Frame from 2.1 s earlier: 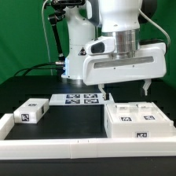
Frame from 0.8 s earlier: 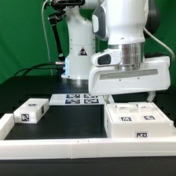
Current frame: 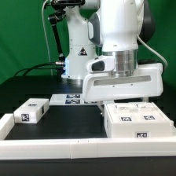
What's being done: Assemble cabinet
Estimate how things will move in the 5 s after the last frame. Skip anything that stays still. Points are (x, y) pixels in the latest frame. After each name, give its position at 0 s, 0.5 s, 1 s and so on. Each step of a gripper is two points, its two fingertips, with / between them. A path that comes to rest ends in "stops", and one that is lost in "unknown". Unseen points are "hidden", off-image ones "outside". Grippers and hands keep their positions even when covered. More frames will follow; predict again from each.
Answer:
white two-door cabinet body: (137, 122) (137, 122) (137, 122) (136, 121) (136, 120) (135, 116) (135, 112) (134, 110) (133, 109) (133, 108) (133, 107)
gripper: (108, 117)/(138, 114) (105, 119)/(136, 117) (112, 119)/(142, 116) (117, 119)/(139, 116) (126, 118)/(130, 117) (128, 110)/(128, 110) (127, 90)/(127, 90) (127, 90)/(127, 90) (127, 79)/(127, 79) (127, 79)/(127, 79) (127, 70)/(128, 70)

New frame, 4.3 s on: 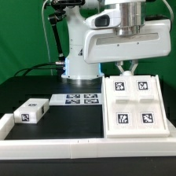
white two-door cabinet body: (134, 109) (133, 108) (132, 106) (131, 105) (130, 107) (128, 109) stops
gripper: (127, 79)/(127, 79) (126, 74)/(126, 74) (129, 68)/(129, 68) (127, 67)/(127, 67) (129, 64)/(129, 64) (120, 66)/(137, 63) (72, 80)/(105, 77) (32, 81)/(65, 77) (32, 81)/(65, 78) (26, 88)/(56, 86) (13, 102)/(43, 101)

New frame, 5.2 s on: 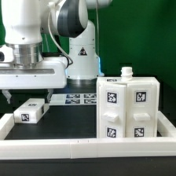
white rectangular cabinet top: (32, 111) (31, 111) (33, 108) (45, 94) (57, 81) (69, 68) (87, 53) (98, 52) (115, 47) (122, 55) (128, 62)
gripper: (13, 104)/(43, 103) (14, 110)/(44, 109) (20, 110)/(41, 110) (31, 96)/(53, 95) (49, 71)/(72, 70) (55, 67)/(78, 66) (70, 54)/(95, 52) (82, 51)/(108, 50) (97, 45)/(125, 44) (111, 57)/(139, 56) (111, 59)/(138, 58)

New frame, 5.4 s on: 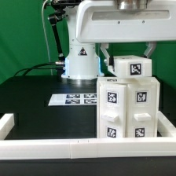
white two-door cabinet body: (128, 109) (130, 110) (130, 110) (130, 110) (130, 110) (130, 110) (131, 111) (131, 111) (135, 111) (138, 110) (138, 110)
white rectangular cabinet top: (130, 67) (132, 70) (132, 70) (131, 70) (128, 70) (130, 70) (132, 70) (133, 71) (136, 71) (138, 71) (138, 71)
gripper: (113, 66)/(141, 65) (115, 69)/(143, 68) (115, 69)/(143, 68) (115, 68)/(143, 68) (116, 67)/(144, 69) (120, 67)/(142, 71) (125, 67)/(138, 71) (131, 67)/(134, 72) (137, 66)/(132, 73) (142, 66)/(134, 73) (145, 56)/(140, 63)

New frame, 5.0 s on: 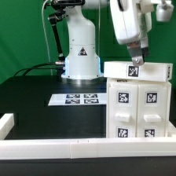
gripper: (145, 56)/(140, 63) (148, 49)/(145, 53) (137, 51)/(163, 51) (130, 54)/(169, 49) (129, 56)/(172, 49) (132, 59)/(166, 51) (132, 64)/(156, 55) (127, 73)/(149, 64) (127, 75)/(147, 68) (126, 74)/(148, 69) (124, 74)/(153, 70)

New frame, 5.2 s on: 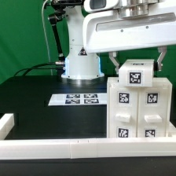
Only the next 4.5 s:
white rectangular cabinet top: (137, 73) (137, 73) (140, 73) (142, 73) (141, 73) (140, 74) stops
gripper: (124, 73)/(154, 71) (127, 73)/(152, 72) (133, 72)/(149, 74) (138, 72)/(146, 75) (140, 72)/(142, 76) (141, 63)/(146, 66) (144, 51)/(153, 49) (135, 54)/(163, 50) (130, 56)/(171, 49) (126, 57)/(169, 49)

